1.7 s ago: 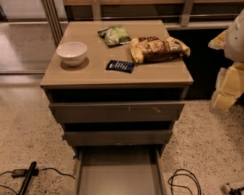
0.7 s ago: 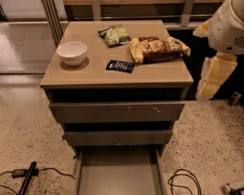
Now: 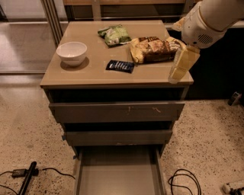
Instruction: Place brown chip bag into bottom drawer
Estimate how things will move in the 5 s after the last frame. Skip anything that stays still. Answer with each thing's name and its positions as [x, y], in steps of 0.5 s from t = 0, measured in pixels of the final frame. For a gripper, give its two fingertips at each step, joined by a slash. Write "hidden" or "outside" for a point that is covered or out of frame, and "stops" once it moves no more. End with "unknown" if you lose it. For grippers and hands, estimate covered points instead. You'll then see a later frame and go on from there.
robot gripper: [172, 27]/[172, 82] [174, 24]/[172, 76] [176, 21]/[171, 71] [167, 21]/[163, 67] [159, 19]/[155, 63] [154, 18]/[151, 60] [157, 21]/[152, 61] [159, 25]/[153, 61] [156, 32]/[153, 56] [154, 40]/[152, 50] [153, 43]/[153, 48]

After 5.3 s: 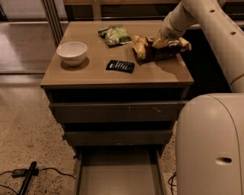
brown chip bag: [160, 48] [161, 47] [167, 42] [175, 37] [184, 37] [191, 49] [194, 67] [189, 69] [178, 82] [163, 101] [159, 108]
robot gripper: [153, 44]/[153, 46] [155, 42]/[155, 44] [161, 35]/[161, 38] [169, 28]/[169, 31] [178, 27]/[178, 30] [184, 38]/[185, 42] [185, 56]/[186, 60] [182, 57]/[182, 62] [173, 71]/[174, 76] [163, 91]/[163, 95] [159, 97]/[160, 102]

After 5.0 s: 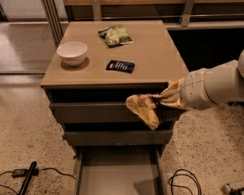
brown chip bag: [159, 108] [150, 114] [142, 128] [137, 142] [136, 152] [127, 162] [120, 171] [122, 173] [128, 168] stops
robot gripper: [159, 97]/[160, 102] [147, 107]/[147, 112] [138, 121]/[139, 125] [134, 135]/[134, 139] [133, 144]/[134, 148] [123, 154]/[123, 158] [114, 163]/[115, 167] [116, 166]/[117, 170] [124, 164]/[124, 168] [124, 163]/[125, 166] [122, 163]/[122, 166]

